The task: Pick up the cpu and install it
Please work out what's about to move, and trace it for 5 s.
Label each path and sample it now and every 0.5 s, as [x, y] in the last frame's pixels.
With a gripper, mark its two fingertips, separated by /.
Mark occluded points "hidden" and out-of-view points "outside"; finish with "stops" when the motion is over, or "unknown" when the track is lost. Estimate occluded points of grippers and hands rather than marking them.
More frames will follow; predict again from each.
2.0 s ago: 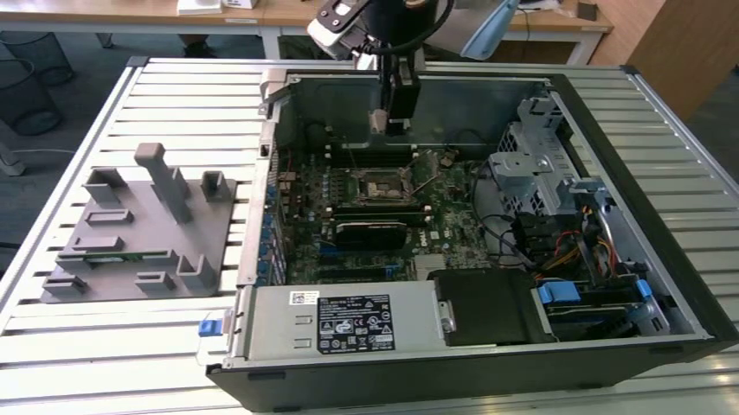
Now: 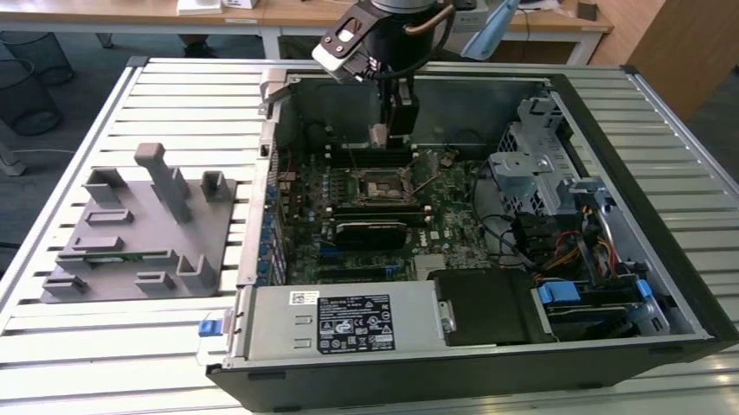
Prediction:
silver square CPU: [388, 136] [388, 140] [387, 145] [387, 149] [387, 152] [387, 155] [386, 160] [386, 164] [386, 168] [385, 172] [384, 175]
gripper: [392, 160]/[387, 138] [392, 165]/[386, 143] [391, 170]/[386, 148] [391, 174]/[386, 153] [391, 176]/[386, 155] [391, 179]/[386, 158] [391, 184]/[386, 162] [390, 188]/[386, 167] [390, 192]/[385, 171] [390, 195]/[385, 174] [389, 198]/[385, 177]

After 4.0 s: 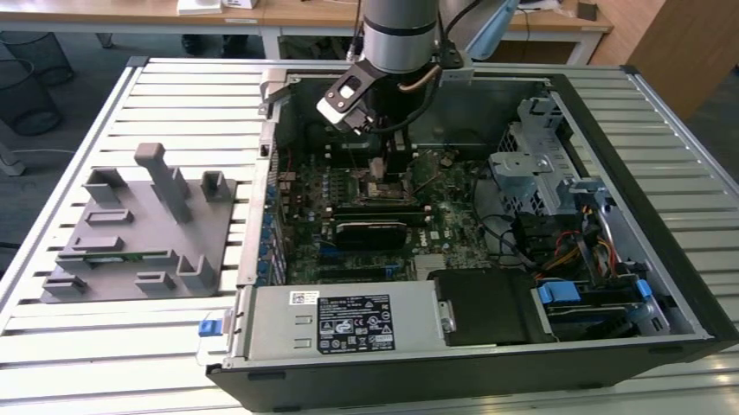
silver square CPU: [386, 168] [385, 172] [384, 175] [384, 176] [384, 178] [383, 180] stops
gripper: [390, 192]/[385, 171] [390, 195]/[385, 174] [389, 198]/[385, 177] [388, 197]/[384, 176] [388, 200]/[384, 179] [387, 201]/[383, 181] [386, 204]/[383, 184] stops

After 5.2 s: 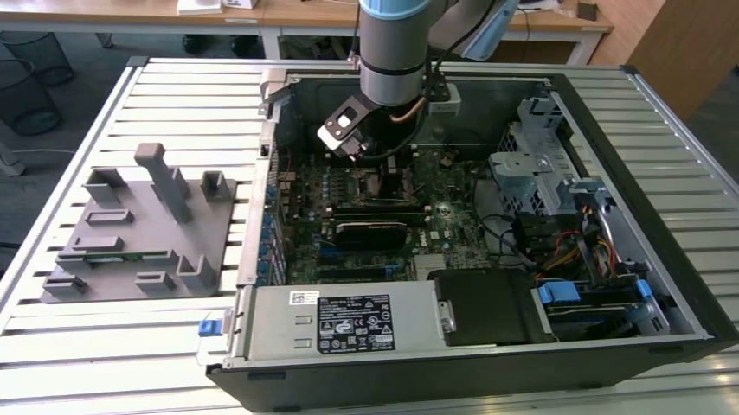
gripper: [385, 208]/[382, 187] [385, 209]/[382, 186] [385, 209]/[382, 185] [386, 206]/[382, 183] [386, 203]/[382, 180] [385, 197]/[383, 183] [385, 192]/[384, 187] stops

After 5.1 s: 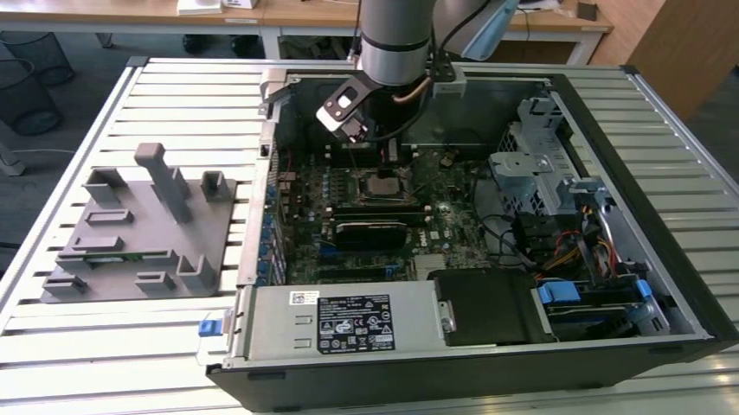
gripper: [384, 186]/[384, 186] [385, 184]/[384, 184] [384, 181]/[384, 181] [384, 174]/[384, 174] [385, 167]/[385, 167] [385, 161]/[385, 161] [385, 164]/[385, 164] [388, 167]/[388, 166] [399, 166]/[399, 166] [410, 166]/[410, 166] [417, 166]/[417, 166]

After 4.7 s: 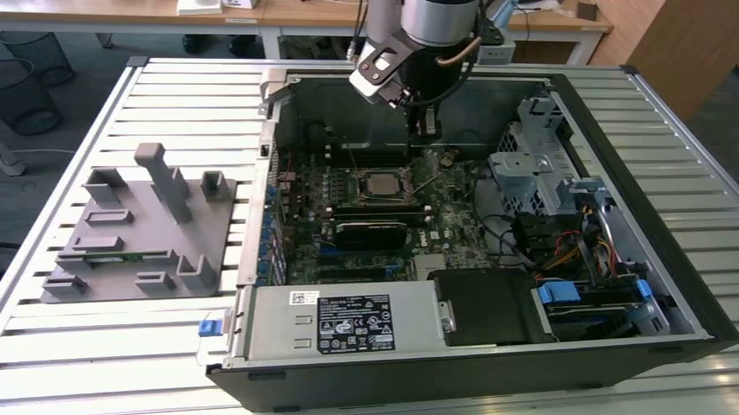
gripper: [413, 166]/[413, 166] [421, 166]/[421, 166] [431, 166]/[431, 166] [434, 167]/[434, 167] [439, 168]/[439, 168] [444, 168]/[444, 168] [448, 169]/[448, 169] stops

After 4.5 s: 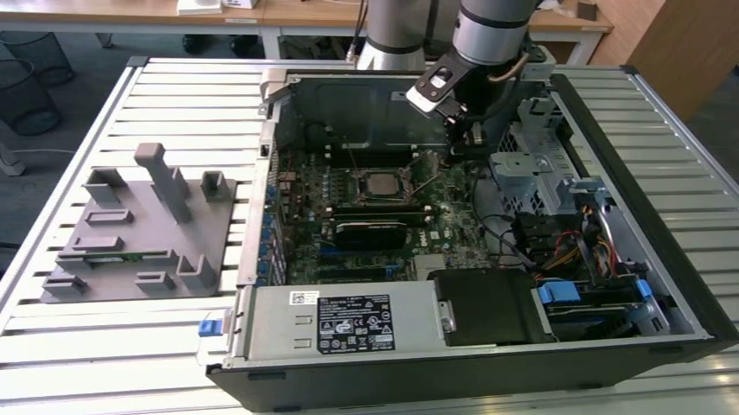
metal CPU socket load plate: [424, 172] [424, 172] [424, 172] [423, 172] [421, 171] [420, 171] [420, 171] [420, 170] [417, 170] [413, 168] [409, 167]
gripper: [451, 171]/[451, 171] [450, 173]/[450, 173] [448, 174]/[448, 173] [444, 174]/[444, 173] [441, 174]/[441, 173] [440, 174]/[440, 174] [439, 174]/[439, 174] [439, 174]/[439, 174] [434, 174]/[434, 174] [428, 174]/[428, 174] [422, 175]/[422, 174]

